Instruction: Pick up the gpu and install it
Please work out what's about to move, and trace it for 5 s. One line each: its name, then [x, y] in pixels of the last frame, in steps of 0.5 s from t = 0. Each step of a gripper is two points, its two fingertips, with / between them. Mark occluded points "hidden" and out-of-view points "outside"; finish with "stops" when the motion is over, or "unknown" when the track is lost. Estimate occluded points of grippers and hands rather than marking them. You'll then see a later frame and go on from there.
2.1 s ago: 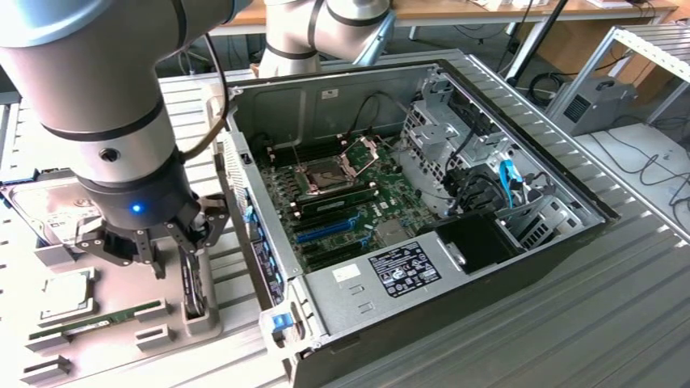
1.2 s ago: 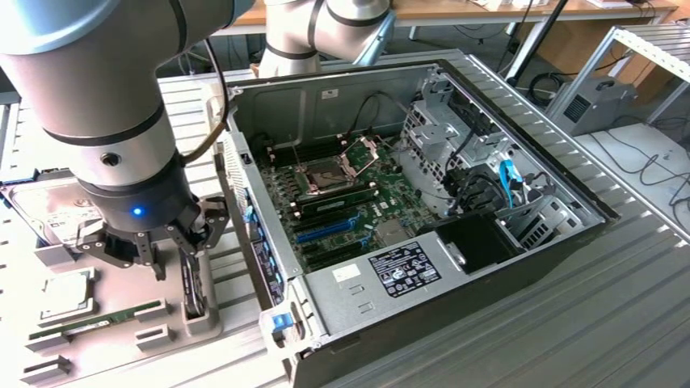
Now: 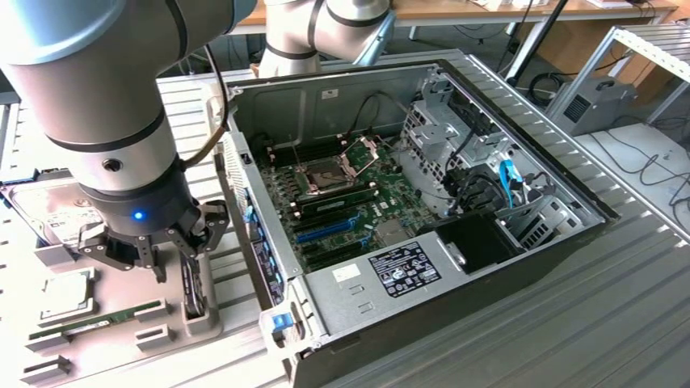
gripper: [255, 247]/[228, 251] [255, 249]/[228, 252] [255, 250]/[228, 253] [255, 251]/[229, 255] [255, 251]/[229, 255] [254, 250]/[228, 253] [255, 247]/[228, 250] [259, 239]/[234, 243] [259, 235]/[233, 238] stops

